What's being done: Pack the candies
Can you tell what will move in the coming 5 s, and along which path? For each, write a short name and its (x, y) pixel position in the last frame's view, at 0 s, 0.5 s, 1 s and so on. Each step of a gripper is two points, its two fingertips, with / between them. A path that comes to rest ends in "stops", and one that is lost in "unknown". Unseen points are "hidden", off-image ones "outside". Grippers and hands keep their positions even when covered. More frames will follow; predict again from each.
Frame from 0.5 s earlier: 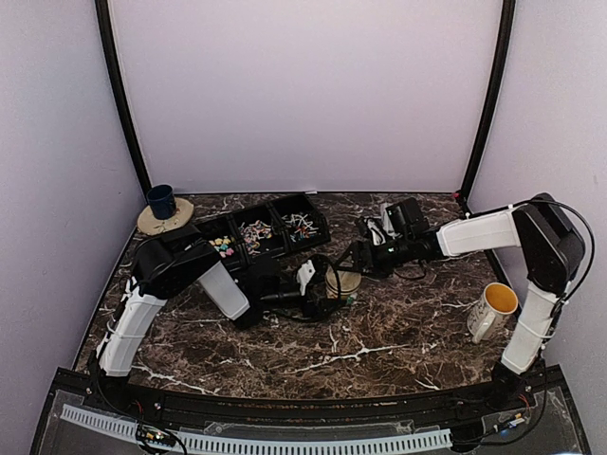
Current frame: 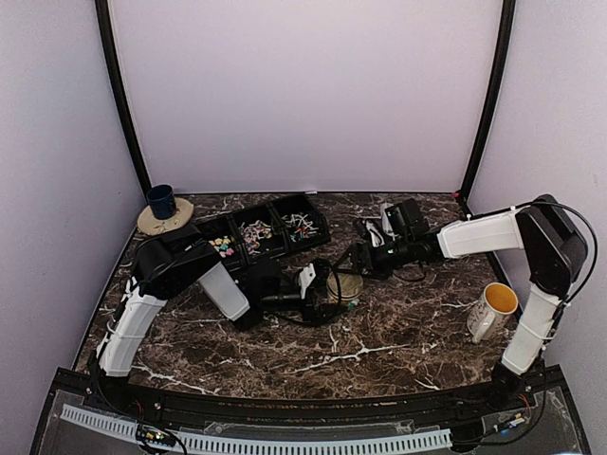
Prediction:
clear candy jar: (344, 295) (345, 296) (345, 298) (346, 299) (346, 300) (346, 302) (347, 303) (347, 304) stops
gold jar lid: (345, 283) (346, 285) (346, 286) (346, 288) (347, 289) (347, 290) (348, 292) (348, 293) stops
robot's left gripper: (338, 283)/(346, 311) (340, 287)/(347, 313) (343, 292)/(346, 320) (347, 303)/(343, 332) (347, 306)/(342, 335) (347, 306)/(342, 335) (347, 306)/(342, 335) (347, 306)/(342, 335) (347, 306)/(342, 335) (347, 304)/(343, 333) (347, 300)/(346, 329)
robot's right gripper: (334, 269)/(352, 274) (336, 273)/(355, 276) (357, 263)/(380, 249) (357, 317)/(368, 281) (346, 323)/(354, 285) (339, 323)/(346, 286) (340, 326)/(347, 289) (340, 327)/(348, 291) (339, 323)/(347, 291) (339, 321)/(349, 291) (337, 316)/(353, 288)

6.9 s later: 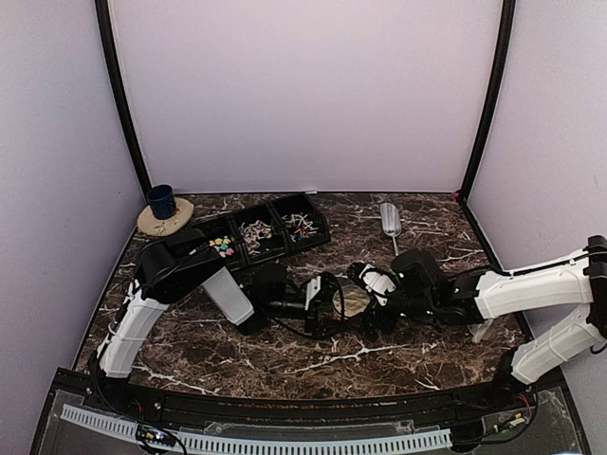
robot's right gripper: (345, 324)/(366, 294) (347, 330)/(369, 302) (348, 331)/(369, 303) (361, 263)/(386, 252) (340, 288)/(364, 273) (340, 304)/(364, 288) (344, 284)/(364, 272) (343, 286)/(359, 276) (342, 289)/(355, 281) (346, 290)/(354, 285) (356, 292)/(361, 289)

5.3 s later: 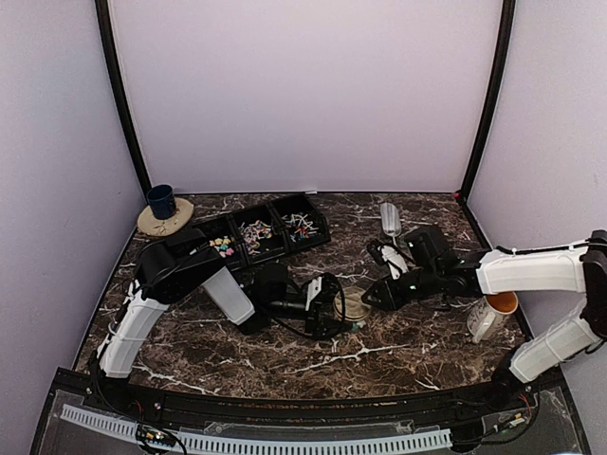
robot's right gripper: (362, 299)/(372, 294) (349, 309)/(371, 284) (347, 321)/(369, 292) (340, 316)/(363, 288) (340, 311)/(364, 286) (341, 310)/(363, 288) (342, 312)/(359, 289) (344, 316)/(358, 290) (342, 316)/(355, 290) (338, 310)/(354, 287) (333, 298)/(356, 280)

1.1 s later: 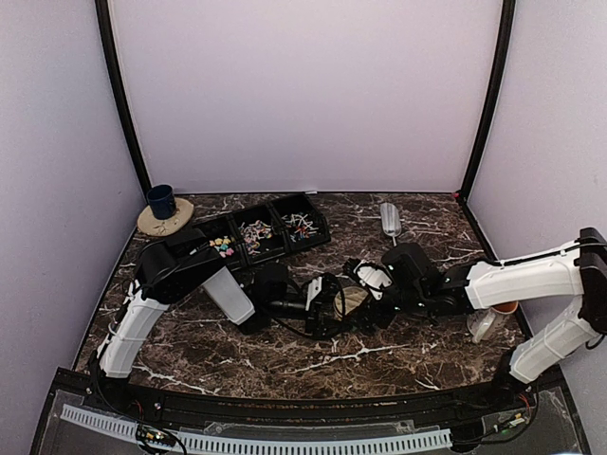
robot's left gripper: (349, 301)/(349, 327) (349, 300)/(349, 327) (349, 300)/(349, 326) (349, 300)/(350, 326) (350, 302)/(349, 328) (352, 304)/(346, 330) (350, 303)/(345, 329) (345, 298)/(344, 323) (342, 289)/(347, 313) (342, 283)/(350, 308) (343, 283)/(350, 309)
robot's right gripper: (346, 318)/(368, 290) (339, 315)/(363, 288) (340, 310)/(365, 285) (341, 310)/(362, 289) (342, 313)/(359, 289) (344, 316)/(357, 290) (342, 315)/(355, 290) (337, 307)/(354, 286) (333, 294)/(357, 279) (333, 292)/(363, 276) (342, 293)/(370, 273)

